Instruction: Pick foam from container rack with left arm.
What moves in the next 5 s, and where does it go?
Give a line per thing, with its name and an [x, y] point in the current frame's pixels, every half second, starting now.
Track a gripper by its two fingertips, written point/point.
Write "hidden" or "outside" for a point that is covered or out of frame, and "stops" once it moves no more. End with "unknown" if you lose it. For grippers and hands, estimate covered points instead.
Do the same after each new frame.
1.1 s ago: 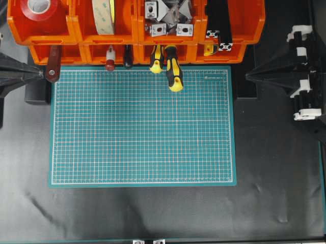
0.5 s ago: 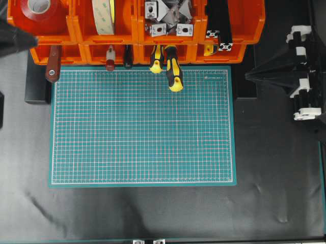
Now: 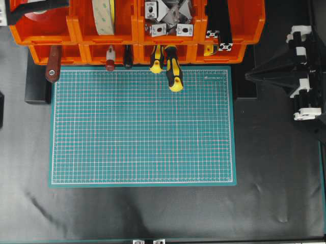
roll of foam tape: [104, 10] [104, 10] [104, 10] [104, 10] [113, 18] [122, 38] [125, 98] [128, 131] [129, 127] [131, 129] [131, 130]
robot's left gripper: [69, 1]/[70, 1] [73, 9]/[90, 2] [91, 3]/outside [107, 1]/outside outside [124, 38]/[123, 45] [130, 156]/[129, 171] [127, 153]/[125, 166] [127, 151]/[125, 164] [128, 127]/[123, 165] [123, 128]/[118, 167]
robot's right gripper: [251, 66]/[250, 59] [250, 71]/[250, 64] [251, 72]/[250, 66] [251, 78]/[250, 71] [251, 80]/[250, 74] [251, 81]/[250, 74] [254, 79]/[253, 72] stops

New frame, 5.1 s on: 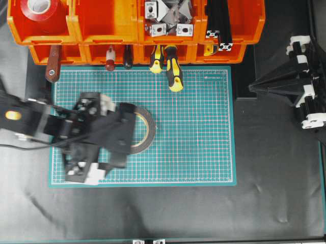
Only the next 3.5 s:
robot's left gripper: [119, 128]/[113, 168] [72, 112]/[59, 155] [25, 93]/[8, 137] [13, 80]/outside [15, 77]/[1, 121] stops

